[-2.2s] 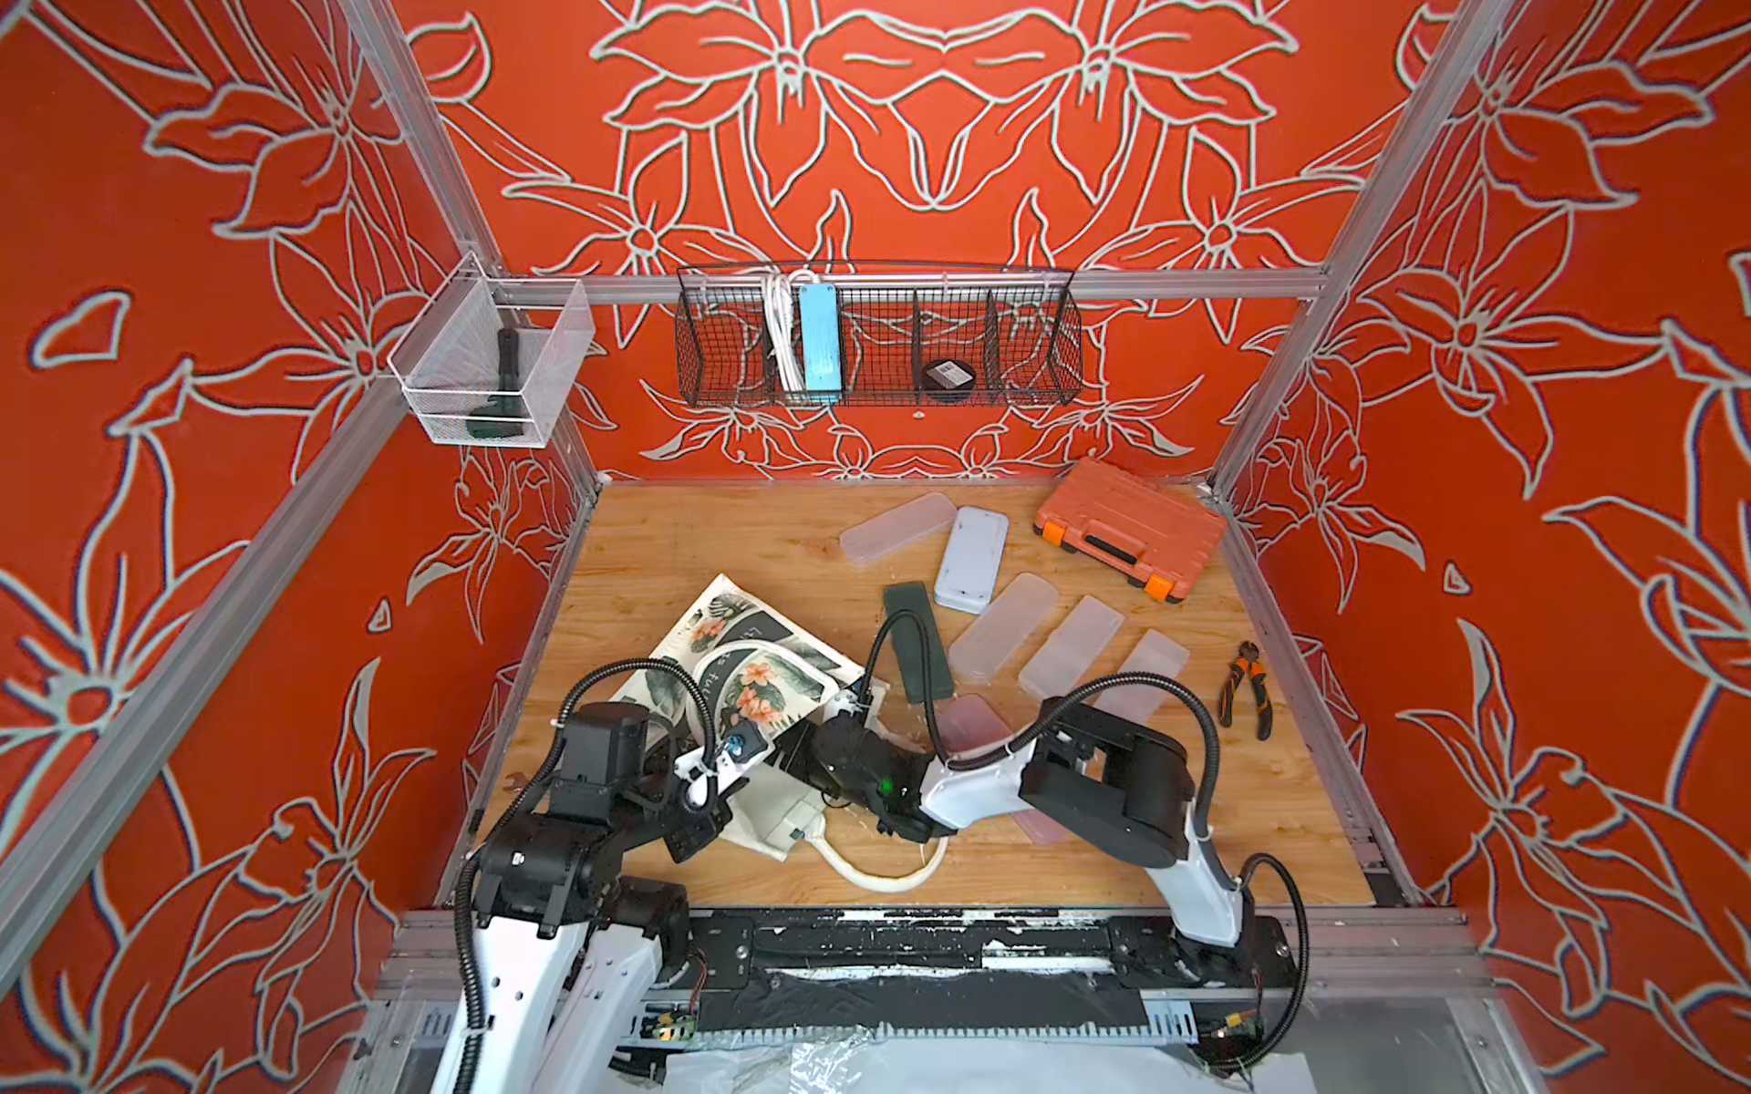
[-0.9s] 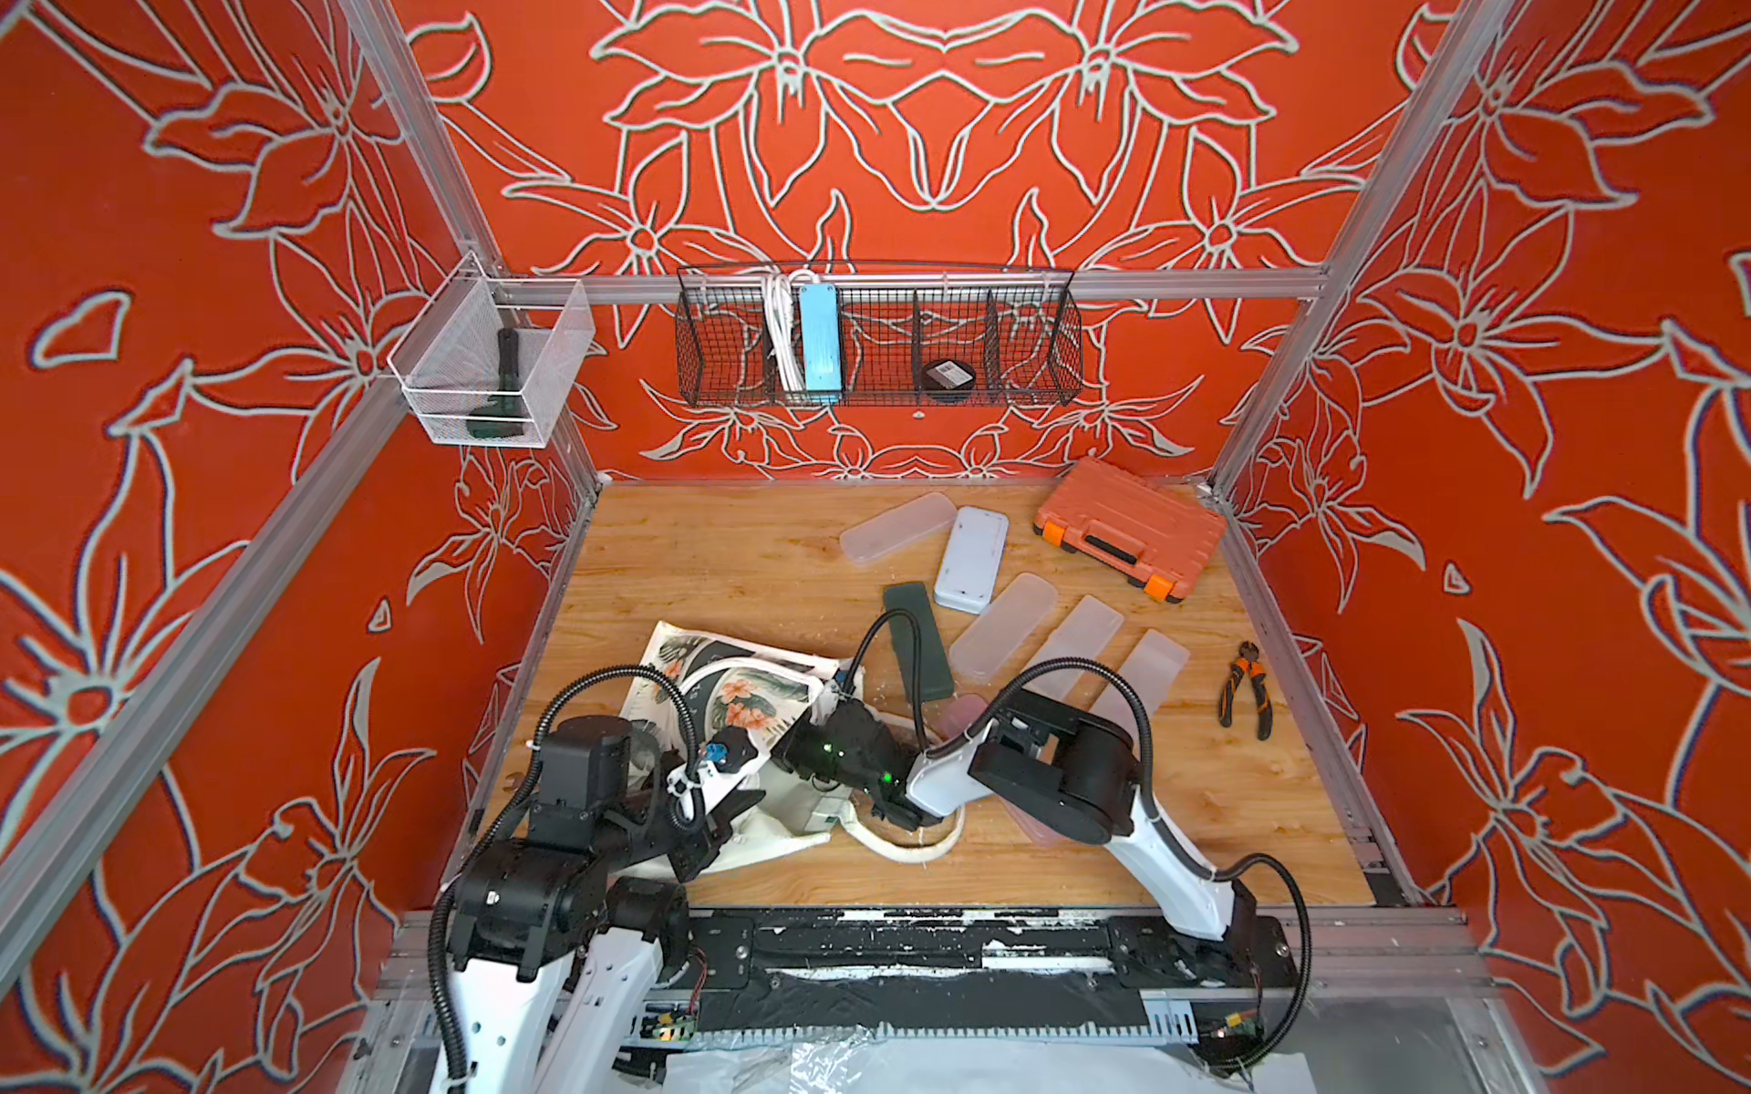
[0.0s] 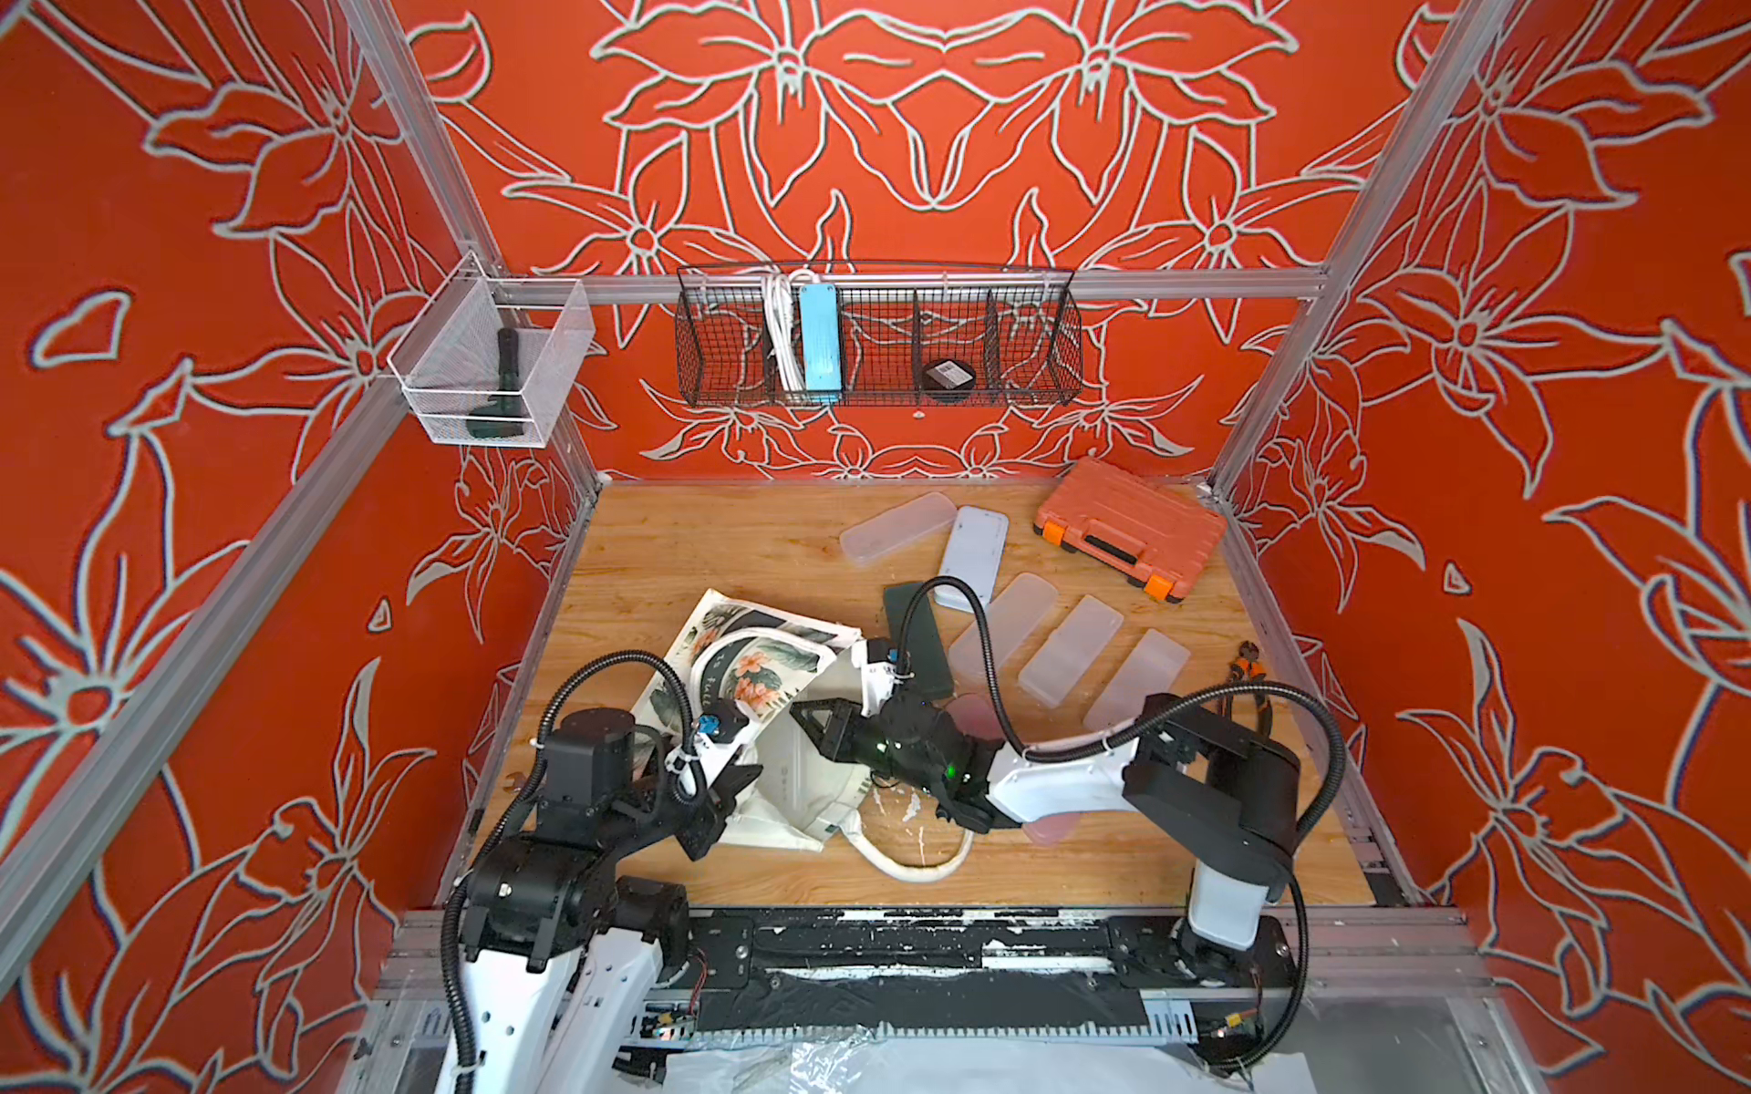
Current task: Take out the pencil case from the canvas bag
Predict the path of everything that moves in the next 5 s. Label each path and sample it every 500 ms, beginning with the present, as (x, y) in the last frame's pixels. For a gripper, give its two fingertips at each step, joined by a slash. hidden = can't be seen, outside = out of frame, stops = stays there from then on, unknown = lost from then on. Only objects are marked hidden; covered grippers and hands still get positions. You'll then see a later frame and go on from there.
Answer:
cream canvas bag with floral print: (755, 717) (761, 706) (763, 702) (757, 698) (748, 697) (756, 697) (773, 688) (783, 686) (777, 686) (774, 686) (763, 681)
translucent rounded pencil case: hidden hidden (870, 763) (866, 774) (860, 774) (861, 774) (873, 759) (892, 733) (914, 714) (941, 667) (937, 626)
robot's left gripper: (755, 763)/(759, 768) (747, 751)/(752, 755) (740, 742)/(745, 745) (739, 739)/(744, 742) (738, 739)/(743, 742) (737, 739)/(742, 742) (726, 709)/(731, 711) (725, 699)/(731, 701) (723, 702)/(728, 703) (705, 701)/(711, 701) (699, 687)/(705, 687)
robot's right gripper: (791, 713)/(798, 714) (823, 711)/(833, 710) (858, 722)/(870, 720) (845, 737)/(857, 734) (828, 757)/(853, 749) (840, 758)/(853, 754) (852, 748)/(865, 743) (870, 727)/(882, 723) (901, 708)/(914, 705) (930, 664)/(943, 662) (924, 620)/(937, 618)

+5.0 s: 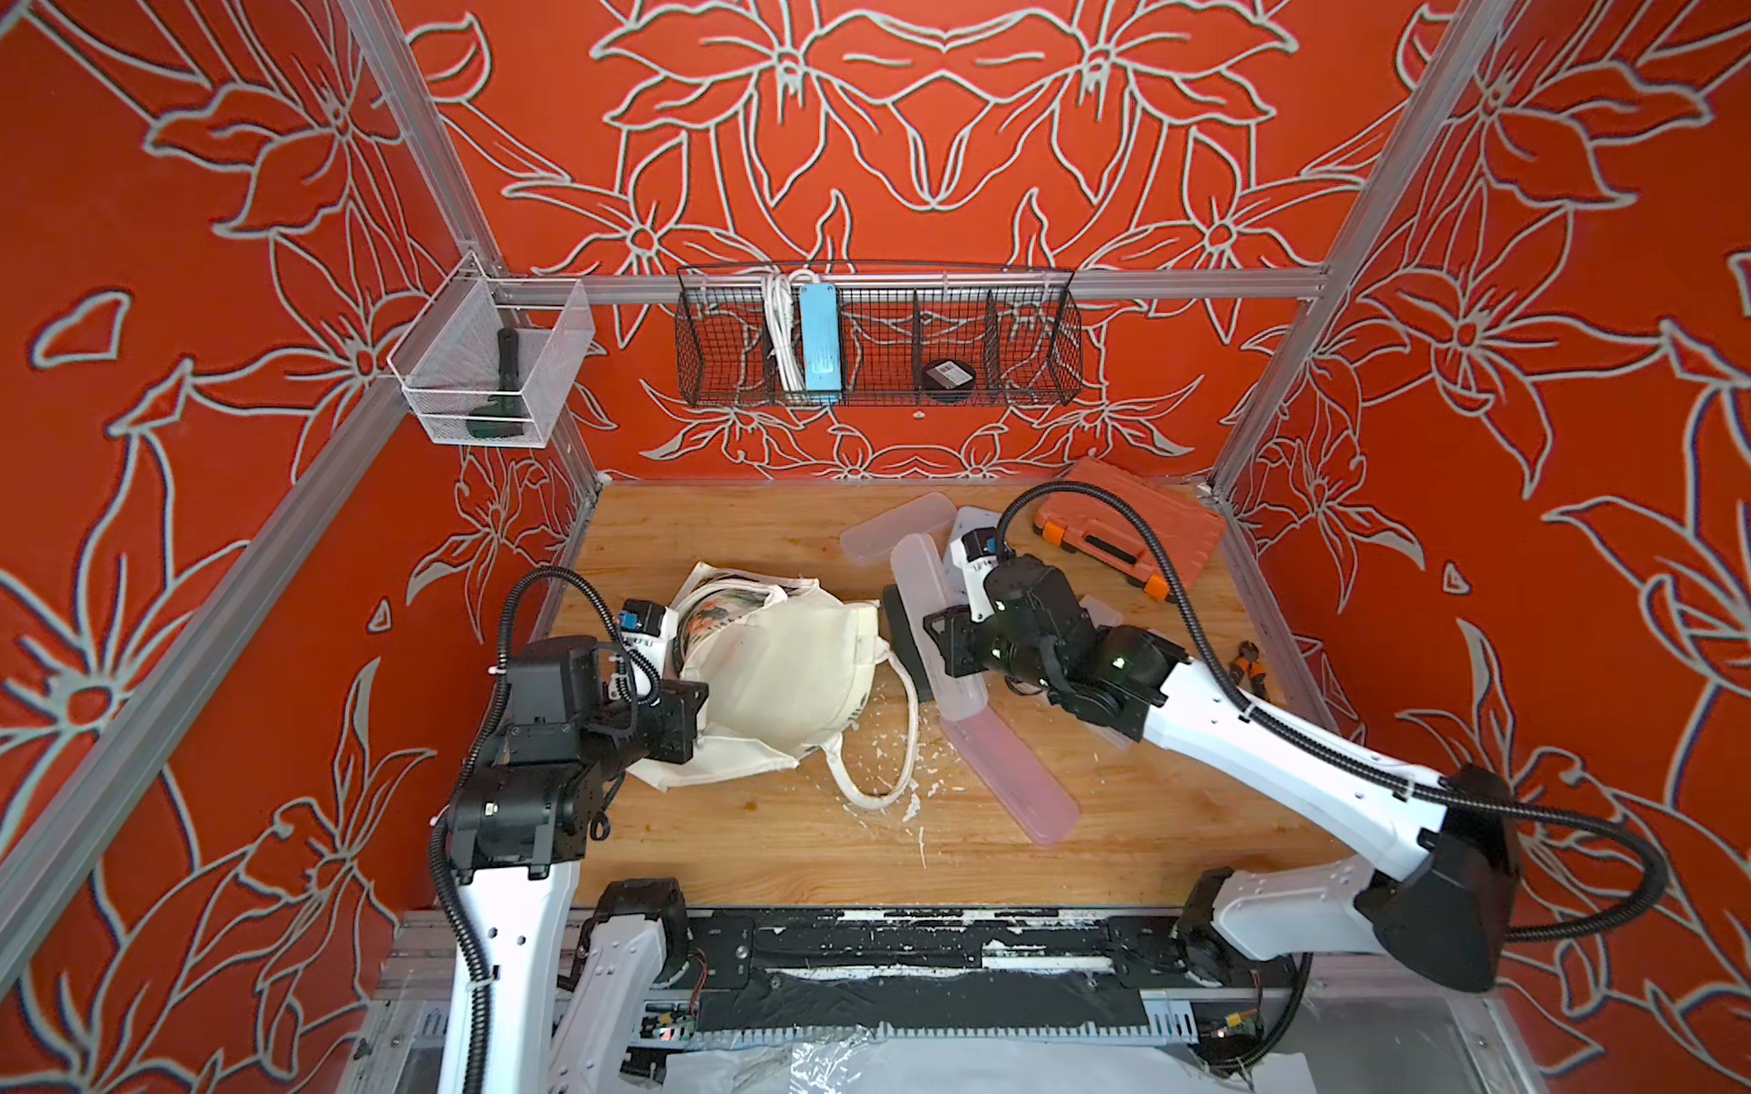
cream canvas bag with floral print: (763, 681) (753, 678) (742, 676) (729, 676) (717, 676) (713, 677) (714, 678) (717, 678) (723, 679) (749, 686) (788, 699)
translucent rounded pencil case: (938, 626) (925, 615) (910, 604) (879, 601) (851, 599) (834, 600) stops
robot's left gripper: (699, 688)/(705, 688) (697, 676)/(703, 676) (686, 663)/(692, 663) (661, 645)/(667, 645) (657, 658)/(664, 657) (657, 658)/(663, 657) (658, 658)/(665, 658) (658, 661)/(665, 661) (665, 661)/(671, 661) (687, 673)/(693, 673) (715, 690)/(721, 691)
robot's right gripper: (925, 622)/(939, 619) (913, 607)/(926, 604) (894, 603)/(907, 600) (863, 604)/(875, 602) (837, 593)/(848, 592) (819, 597)/(830, 596) (820, 598)/(840, 597) (816, 591)/(848, 593) (816, 563)/(862, 566) (834, 548)/(885, 550) (867, 566)/(915, 566)

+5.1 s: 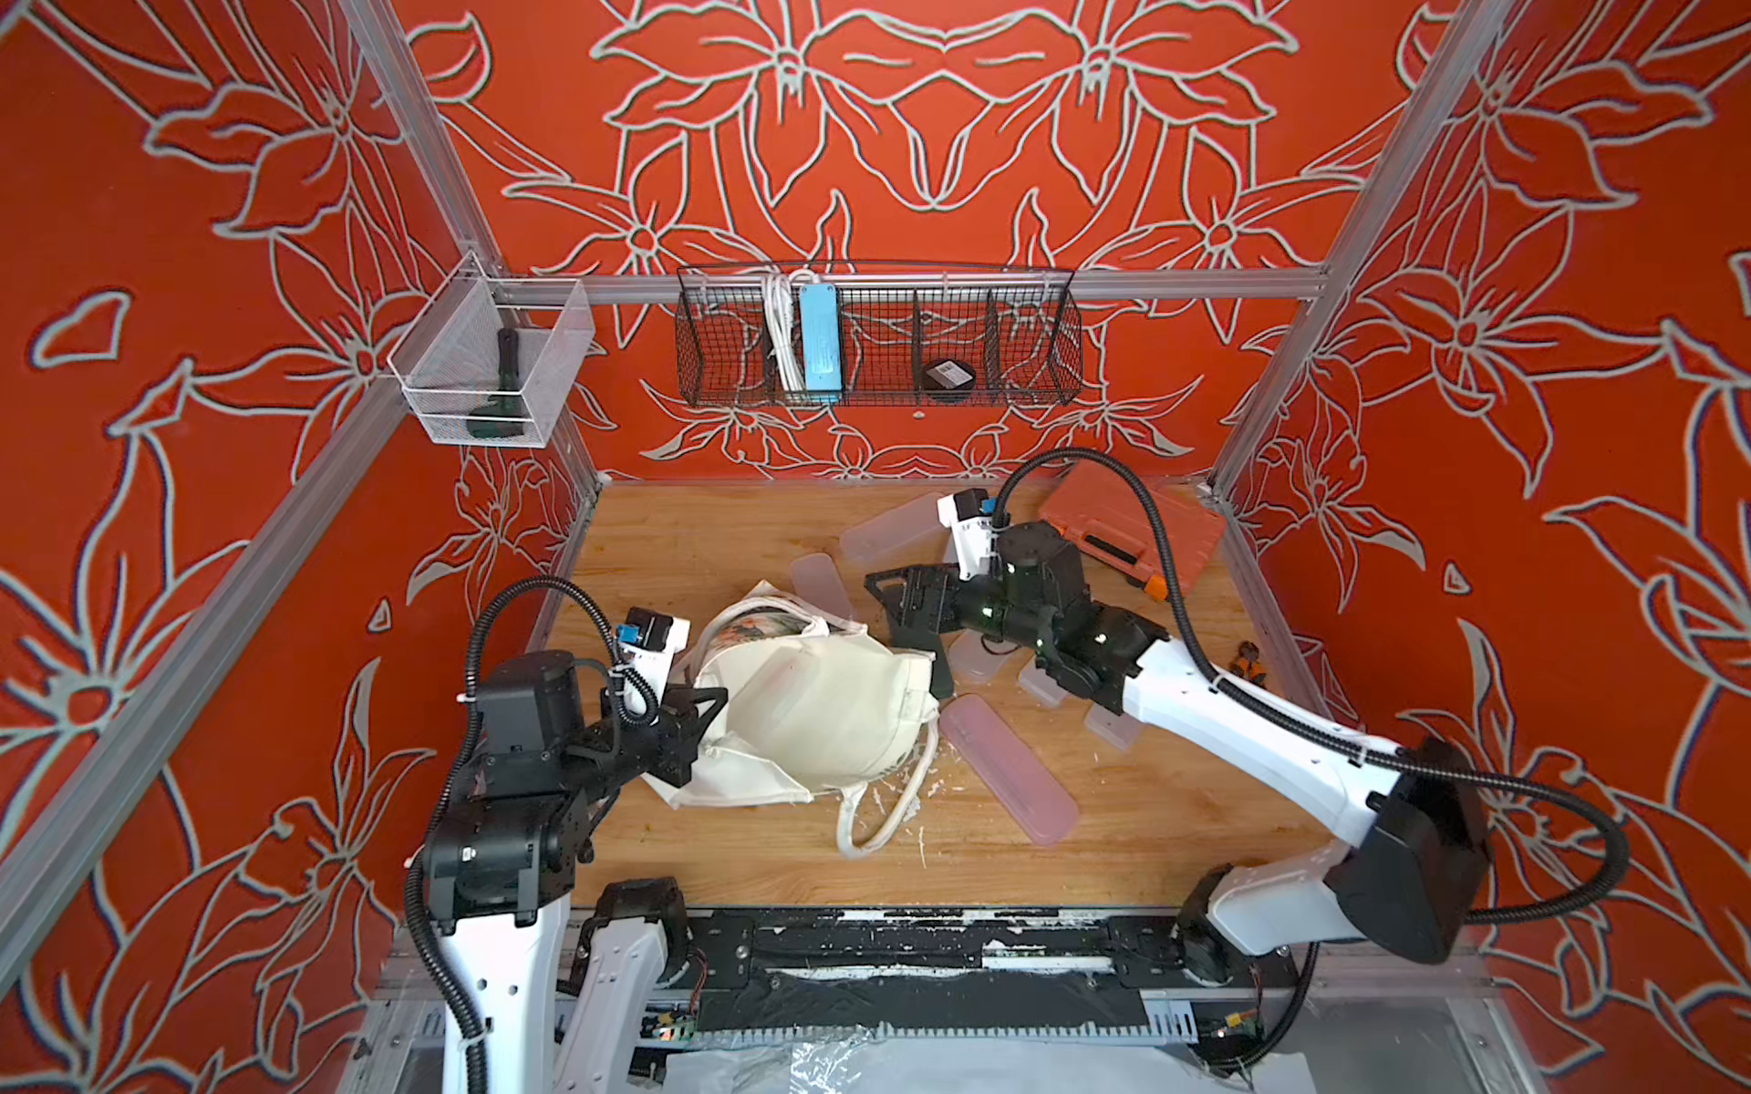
cream canvas bag with floral print: (799, 703) (799, 700) (795, 694) (794, 692) (799, 695) (806, 704) (803, 714) (788, 721) (783, 733) stops
robot's left gripper: (719, 691)/(724, 693) (731, 681)/(735, 683) (736, 675)/(740, 676) (736, 673)/(741, 675) (738, 673)/(742, 674) (740, 691)/(745, 694) (748, 731)/(751, 735) (751, 747)/(755, 752) (762, 765)/(765, 771) stops
robot's right gripper: (865, 583)/(913, 578) (839, 642)/(887, 615) (821, 677)/(862, 652) (808, 705)/(839, 685) (799, 752)/(823, 729) (780, 778)/(803, 753) (767, 785)/(797, 763) (785, 789)/(823, 778) (768, 778)/(802, 781) (753, 748)/(779, 767) (757, 706)/(768, 726)

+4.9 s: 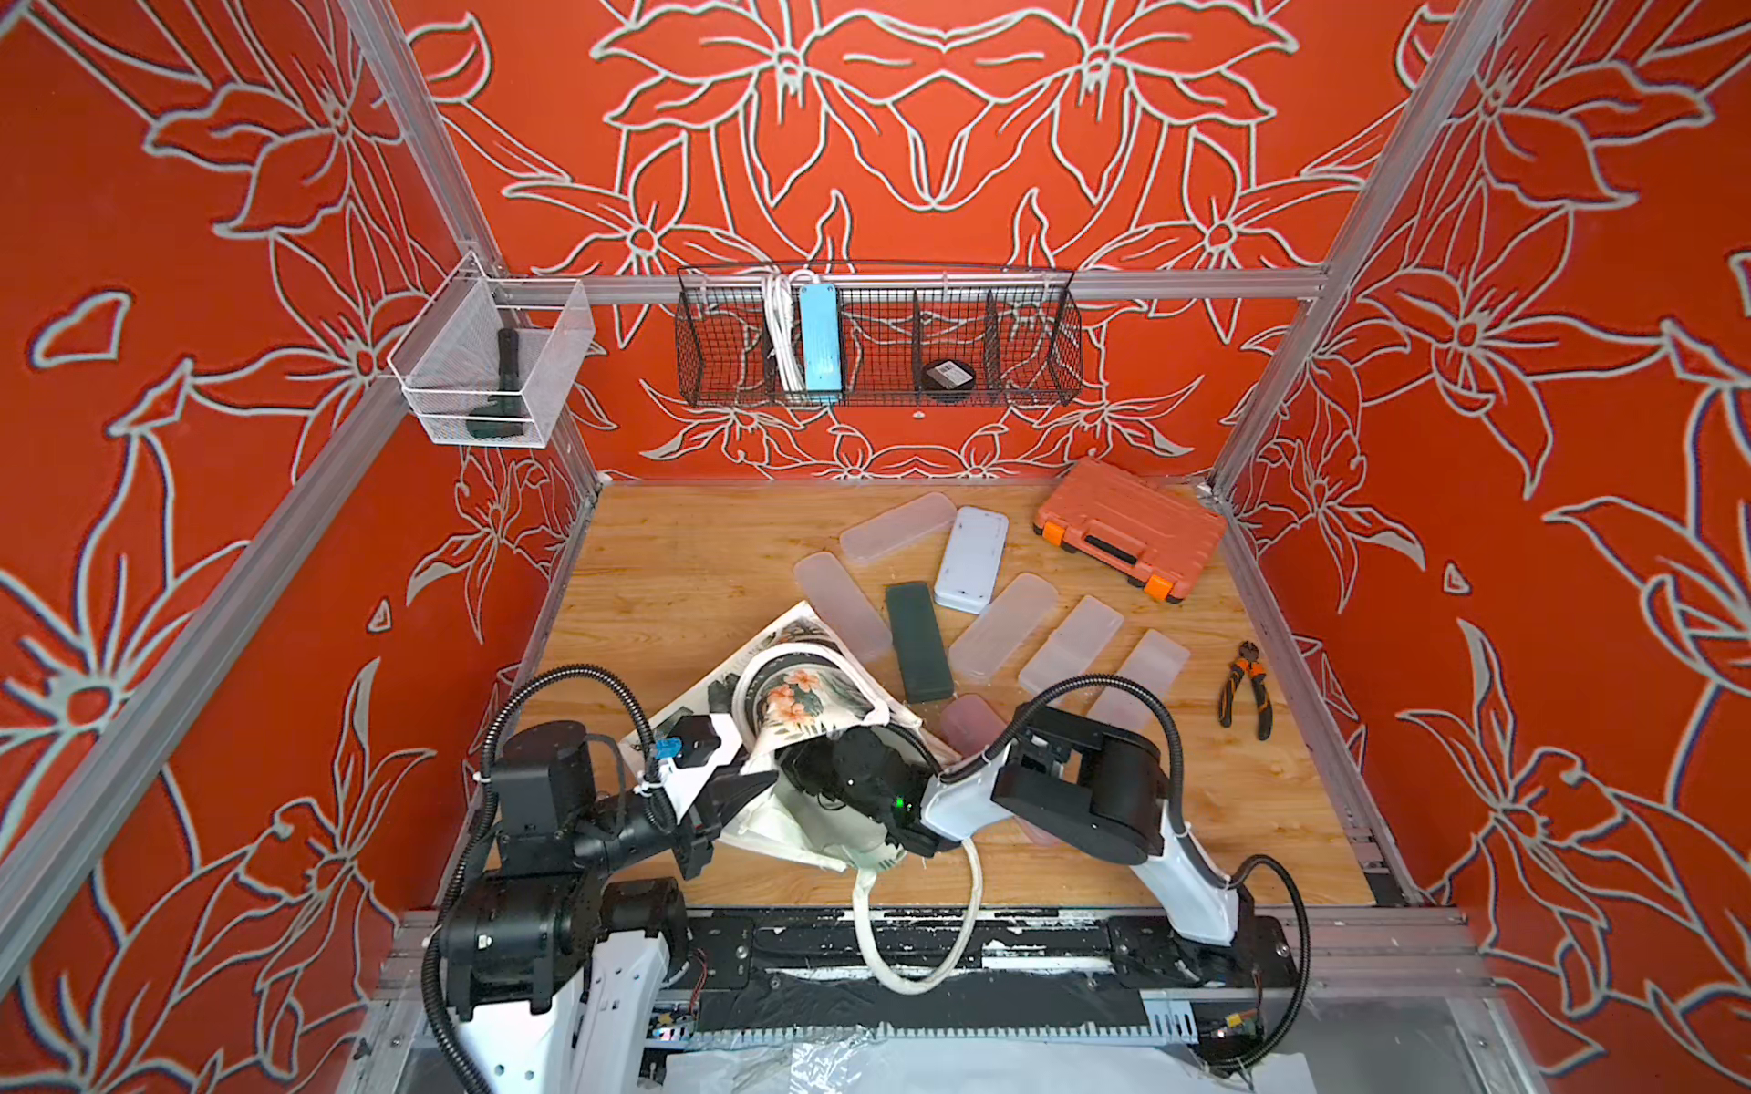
cream canvas bag with floral print: (791, 741) (804, 717) (818, 714) (816, 691) (813, 689) (795, 689) (776, 682) (758, 674) (735, 633) (730, 604) (734, 571)
translucent rectangular pencil case: hidden hidden hidden hidden (780, 681) (795, 677) (813, 671) (832, 665) (880, 667) (912, 678) (923, 689)
robot's left gripper: (771, 767)/(775, 773) (776, 778)/(779, 785) (772, 774)/(776, 781) (748, 717)/(753, 722) (732, 693)/(737, 696) (718, 669)/(724, 671) (715, 661)/(720, 662) (707, 649)/(712, 650) (673, 616)/(678, 615) (669, 580)/(674, 577) (683, 544)/(687, 542)
robot's right gripper: (753, 714)/(767, 736) (766, 677)/(773, 685) (786, 678)/(792, 683) (758, 674)/(768, 676) (753, 696)/(765, 695) (759, 685)/(771, 682) (779, 677)/(791, 671) (804, 671)/(817, 664) (867, 650)/(880, 643) (894, 674)/(909, 667) (904, 683)/(919, 677)

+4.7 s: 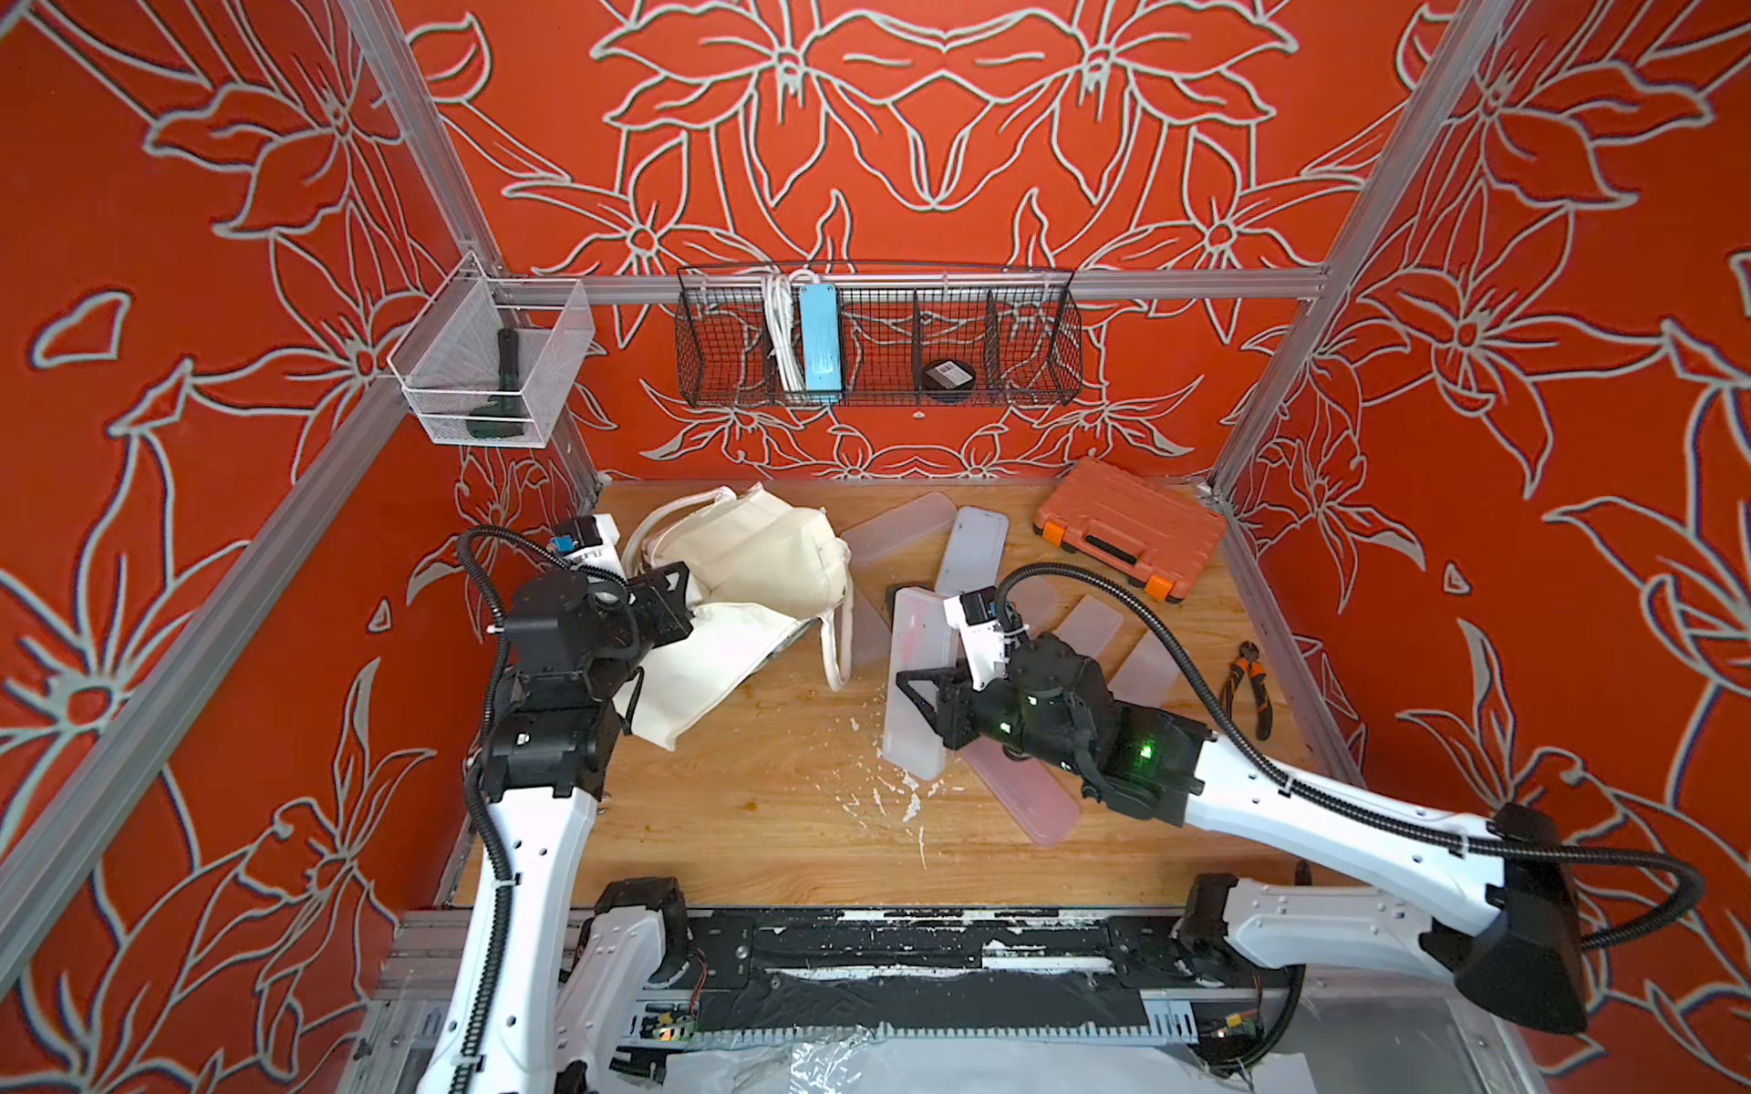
cream canvas bag with floral print: (731, 596) (736, 558) (724, 533) (703, 514) stops
translucent rectangular pencil case: (919, 684) (925, 692) (913, 690) (903, 689) (897, 695) (884, 700) (843, 734) (836, 749) (838, 759) stops
robot's left gripper: (678, 569)/(683, 567) (673, 533)/(677, 530) (661, 514)/(663, 511) (646, 521)/(646, 517) (641, 526)/(648, 511) (625, 536)/(645, 508) (625, 541)/(650, 514) (622, 545)/(650, 517) (611, 540)/(646, 512) stops
robot's right gripper: (898, 677)/(913, 671) (904, 685)/(919, 680) (892, 685)/(908, 680) (883, 681)/(899, 676) (878, 687)/(894, 682) (862, 693)/(878, 690) (821, 739)/(836, 736) (818, 755)/(833, 754) (820, 756)/(839, 755) (829, 763)/(862, 760) (837, 757)/(881, 751)

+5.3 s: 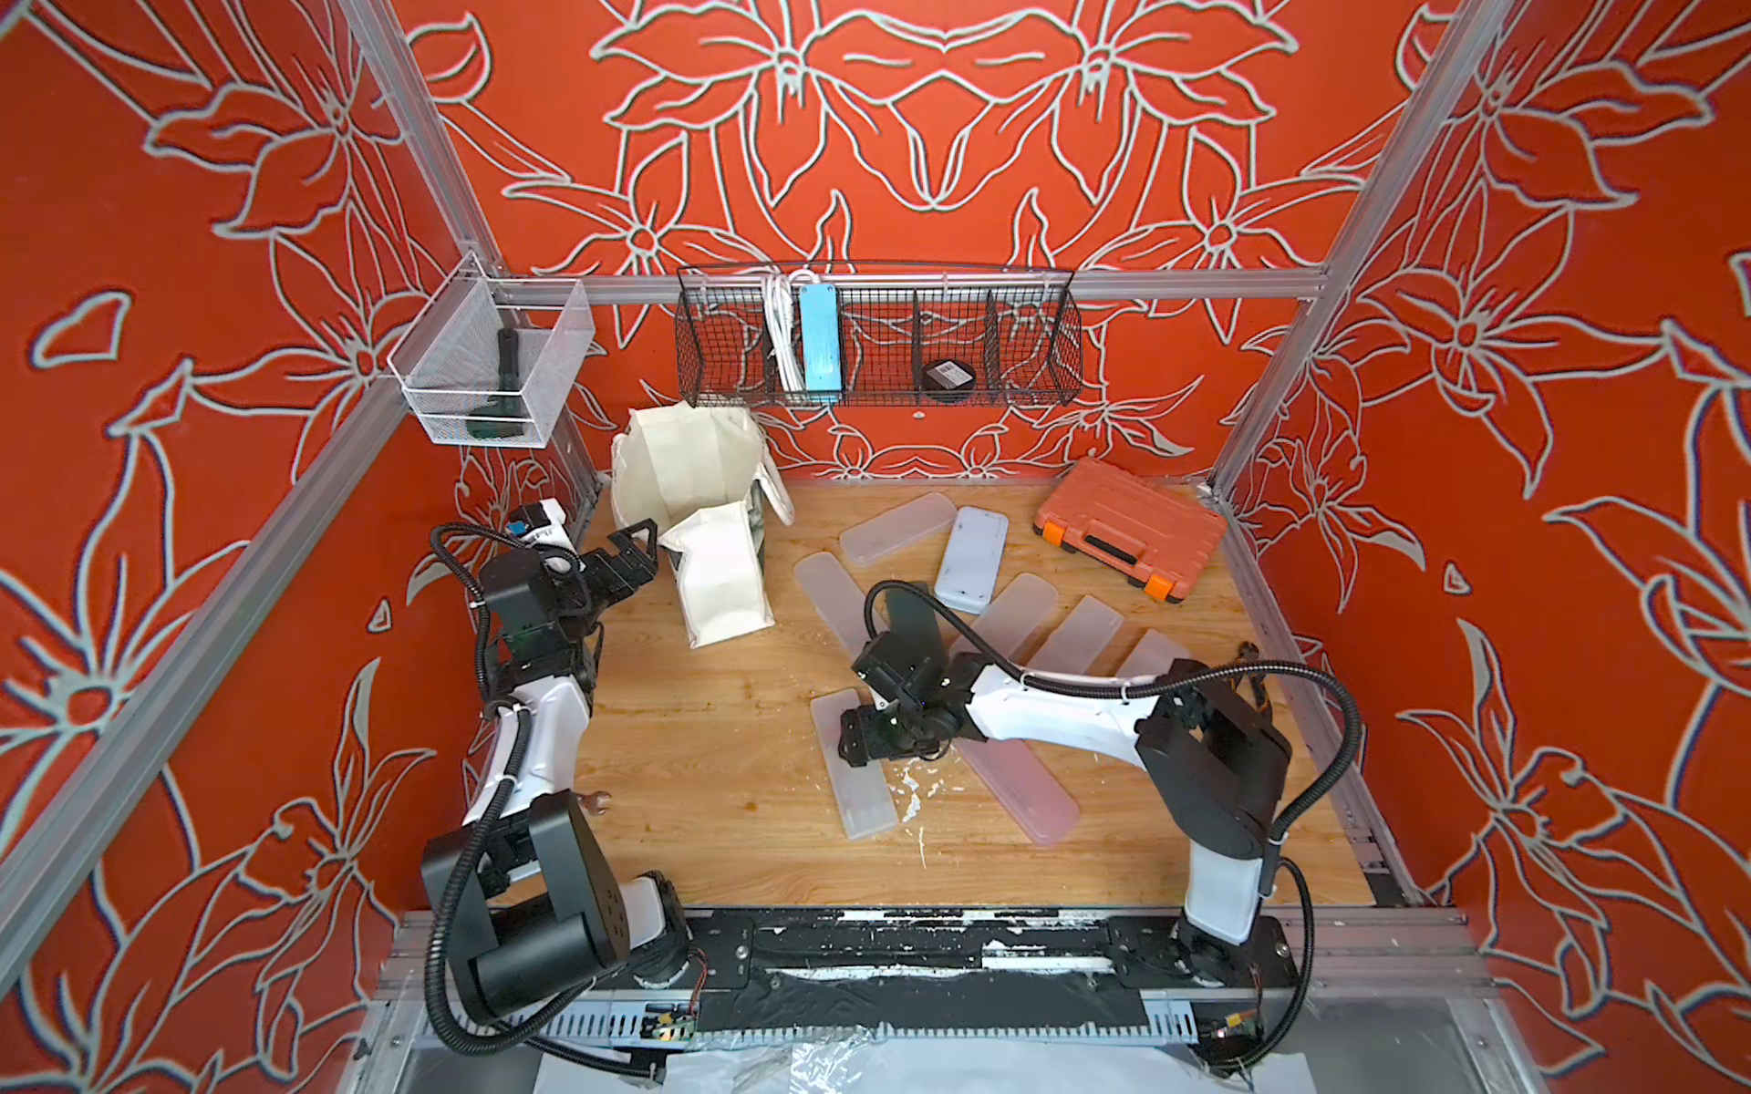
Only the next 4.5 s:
robot's left gripper: (607, 551)/(649, 522) (591, 556)/(642, 527) (573, 569)/(640, 549) (630, 627)/(687, 614) (682, 664)/(735, 663) (688, 667)/(745, 657) stops
robot's right gripper: (841, 752)/(889, 746) (841, 738)/(902, 729) (860, 715)/(922, 705) (935, 670)/(1002, 661) (1042, 654)/(1115, 658) (1088, 649)/(1162, 662) (1108, 642)/(1180, 656) (1135, 625)/(1208, 641) (1135, 633)/(1206, 646) (1121, 637)/(1191, 645)

